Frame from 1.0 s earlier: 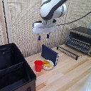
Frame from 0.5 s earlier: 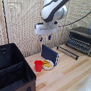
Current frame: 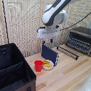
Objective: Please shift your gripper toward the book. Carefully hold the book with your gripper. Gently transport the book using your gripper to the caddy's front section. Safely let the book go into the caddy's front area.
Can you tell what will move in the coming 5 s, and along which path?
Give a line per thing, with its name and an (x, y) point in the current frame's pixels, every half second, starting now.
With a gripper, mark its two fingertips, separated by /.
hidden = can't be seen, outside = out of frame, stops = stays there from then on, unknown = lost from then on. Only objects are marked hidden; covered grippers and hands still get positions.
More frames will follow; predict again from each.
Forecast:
dark blue book: (50, 55) (50, 55) (50, 55) (48, 56) (48, 56) (47, 51) (47, 43) (50, 33) (50, 27) (48, 25) (43, 27)
white bowl with yellow food: (48, 65) (48, 65) (48, 65) (46, 65) stops
gripper: (52, 42)/(44, 43) (51, 47)/(44, 48) (50, 50)/(43, 52) (47, 51)/(44, 51) (47, 51)/(45, 51) (45, 47)/(43, 47) (44, 39)/(43, 39) (47, 30)/(46, 30) (49, 23)/(47, 23) (50, 22)/(48, 22) (47, 24)/(44, 24)

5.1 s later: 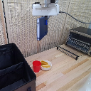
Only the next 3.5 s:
dark blue book: (42, 28) (38, 30) (34, 31) (30, 35) (24, 41) (15, 53) (10, 66) (11, 76)
gripper: (46, 24)/(44, 24) (43, 26)/(41, 25) (41, 27)/(38, 27) (38, 28)/(36, 28) (34, 33)/(31, 33) (27, 41)/(25, 41) (19, 54)/(17, 53) (22, 61)/(20, 60)

